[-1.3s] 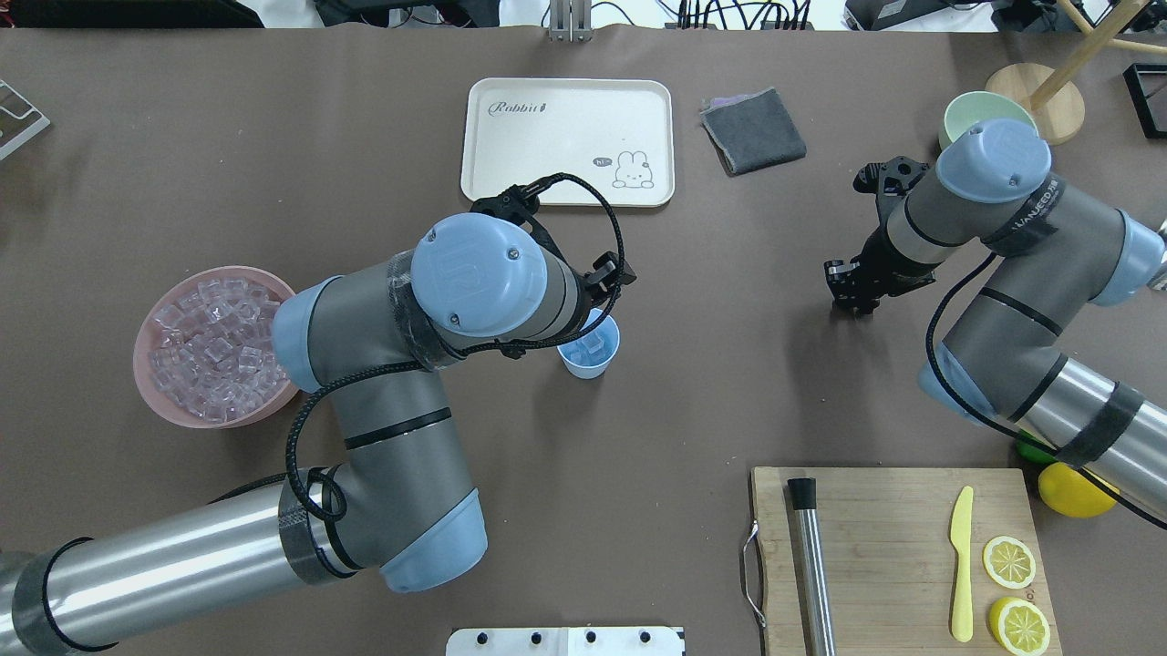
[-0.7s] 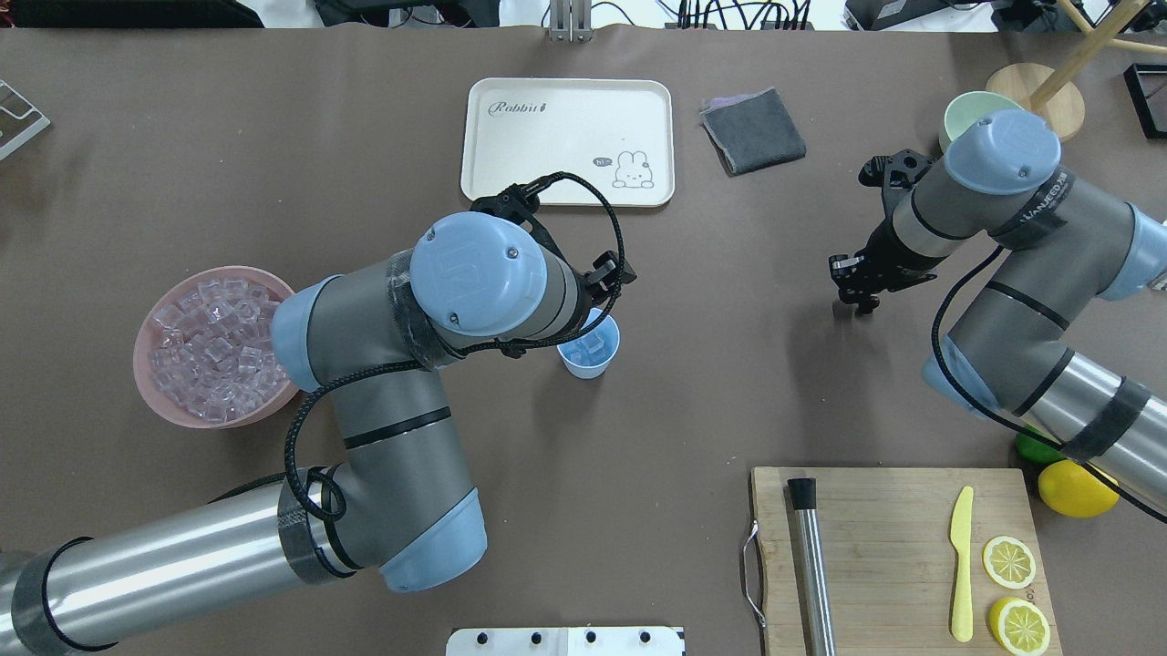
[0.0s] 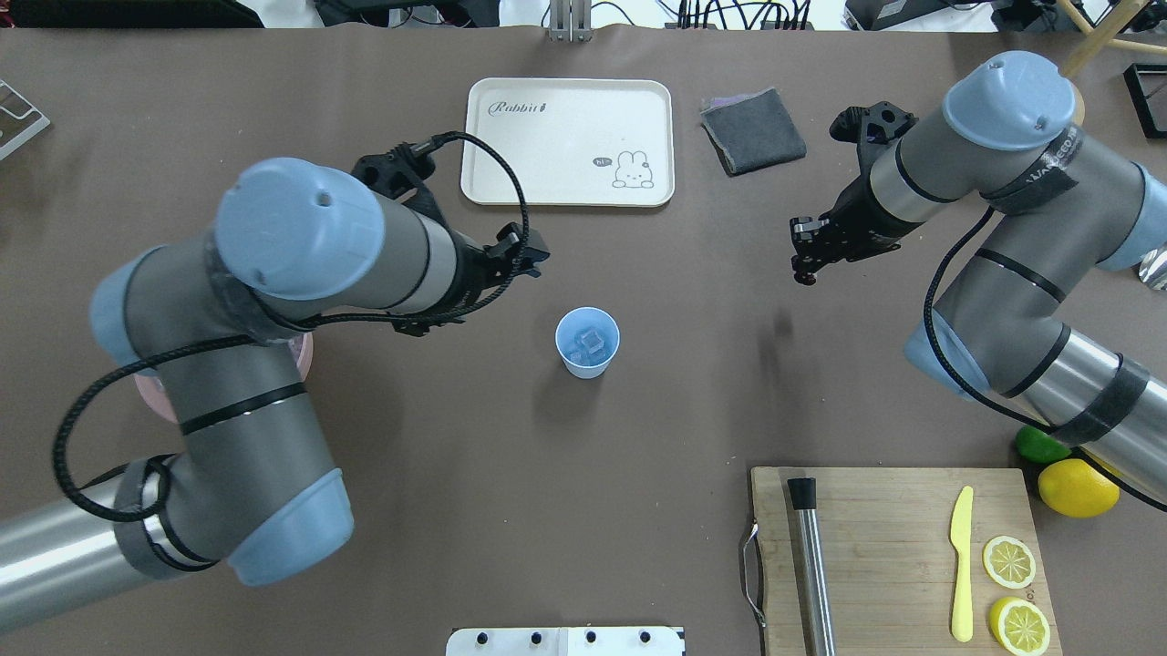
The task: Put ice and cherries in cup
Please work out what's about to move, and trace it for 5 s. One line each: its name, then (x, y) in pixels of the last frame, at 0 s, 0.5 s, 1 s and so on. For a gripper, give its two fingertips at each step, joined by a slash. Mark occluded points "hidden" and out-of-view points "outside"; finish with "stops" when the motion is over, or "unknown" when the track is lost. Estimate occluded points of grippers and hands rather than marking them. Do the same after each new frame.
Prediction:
dark red cherries: (806, 279) (692, 278) (630, 294) (603, 323) (593, 338) (584, 351) stops
robot's left gripper: (467, 313)/(535, 271) (351, 312)/(422, 276) (306, 307)/(379, 275) (301, 306)/(373, 270) (305, 306)/(376, 266) (309, 306)/(379, 266) (297, 297)/(368, 260) (121, 231)/(204, 231) outside outside outside
robot's right gripper: (801, 265)/(806, 265) (680, 251)/(685, 252) (610, 287)/(615, 288) (593, 308)/(599, 309) (581, 327)/(587, 328) (575, 325)/(595, 327) (643, 283)/(672, 287) (894, 247)/(952, 238) outside outside outside

